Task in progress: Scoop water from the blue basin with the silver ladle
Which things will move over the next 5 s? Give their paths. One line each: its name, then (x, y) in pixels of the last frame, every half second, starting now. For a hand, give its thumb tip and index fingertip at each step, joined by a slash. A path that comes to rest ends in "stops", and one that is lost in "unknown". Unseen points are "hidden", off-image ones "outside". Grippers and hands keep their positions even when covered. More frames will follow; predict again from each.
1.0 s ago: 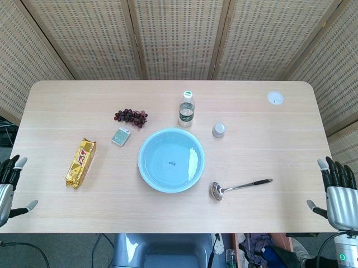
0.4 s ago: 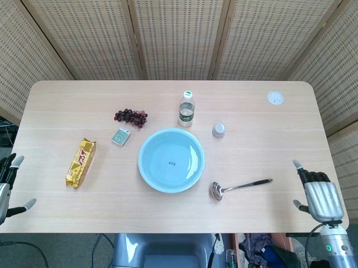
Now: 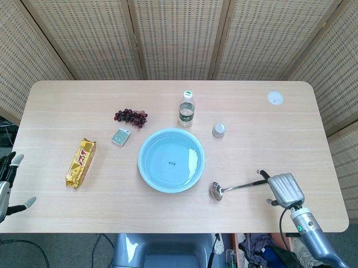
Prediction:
silver ladle with black handle: (237, 188) (237, 188) (237, 188) (237, 188) (237, 188) (237, 188) (237, 188) (235, 192) (233, 196) (228, 190) (218, 173)
right robot hand: (267, 200)/(258, 171) (260, 193)/(252, 174) (258, 191)/(252, 176) (258, 190)/(252, 176) (258, 188)/(252, 177) (257, 187)/(253, 179) (257, 187)/(254, 180) (255, 187)/(253, 182) (253, 189)/(252, 184) (249, 183)/(247, 177) (241, 165)/(239, 160)

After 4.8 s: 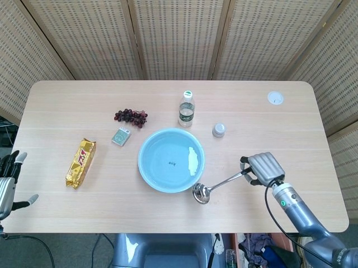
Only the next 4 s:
silver ladle with black handle: (223, 183) (211, 158) (197, 150) (190, 144) (192, 144) (191, 147) (188, 147) (191, 143) (194, 143)
right robot hand: (246, 175)/(243, 169) (235, 151)/(232, 145) (216, 144)/(213, 137) (203, 139)/(201, 131) (200, 140)/(198, 133) (200, 143)/(198, 136) (204, 142)/(202, 135) (209, 138)/(207, 131) (211, 137)/(209, 131)

